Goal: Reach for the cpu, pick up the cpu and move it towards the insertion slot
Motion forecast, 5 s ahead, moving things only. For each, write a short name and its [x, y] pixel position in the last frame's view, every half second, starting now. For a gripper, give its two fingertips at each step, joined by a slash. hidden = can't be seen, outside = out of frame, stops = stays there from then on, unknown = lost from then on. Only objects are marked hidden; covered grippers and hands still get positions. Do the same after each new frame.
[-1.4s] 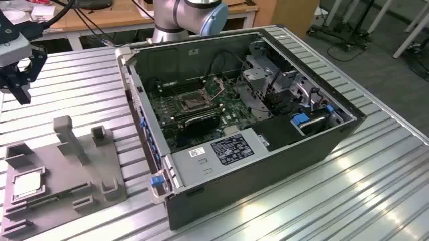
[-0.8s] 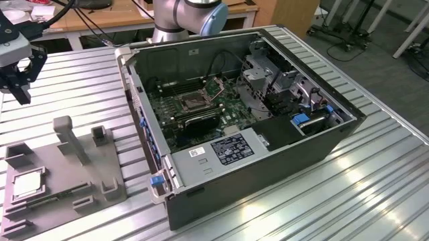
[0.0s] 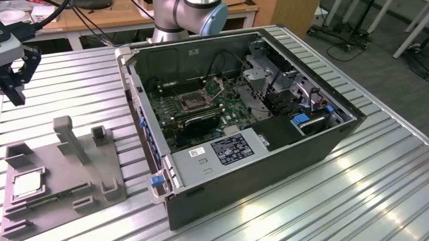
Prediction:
black two-finger gripper: [22, 104]/[17, 106] [21, 104]/[15, 106] [19, 105]/[13, 107] [18, 105]/[12, 107] [18, 105]/[12, 107] [18, 105]/[12, 107] [18, 105]/[12, 107] [16, 106]/[10, 109] [13, 108]/[7, 111] [11, 109]/[4, 113] [8, 111]/[2, 115]

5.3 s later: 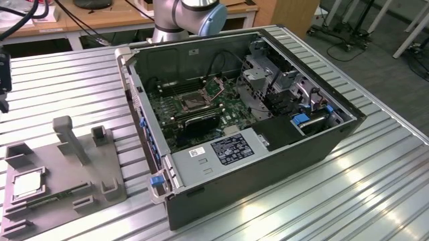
black two-finger gripper: [7, 112]/[0, 116] [7, 117]/[0, 123] [8, 123]/[0, 131] [9, 126]/[0, 135] [12, 125]/[0, 135] [14, 125]/[0, 135] [16, 126]/[0, 136] [18, 130]/[0, 141] [20, 134]/[0, 145] [22, 139]/[0, 150] [24, 142]/[0, 154]

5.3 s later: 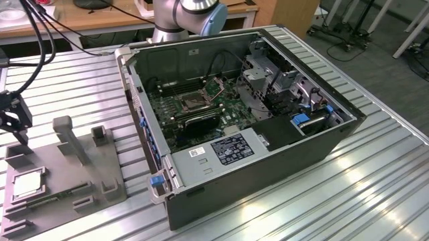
black two-finger gripper: [25, 145]/[0, 157] [28, 150]/[0, 162] [30, 155]/[0, 167] [32, 158]/[0, 170] [34, 161]/[0, 173] [36, 164]/[0, 176] [38, 167]/[0, 179] [41, 170]/[0, 182] [43, 172]/[0, 185] [45, 174]/[0, 187] [46, 176]/[1, 190]

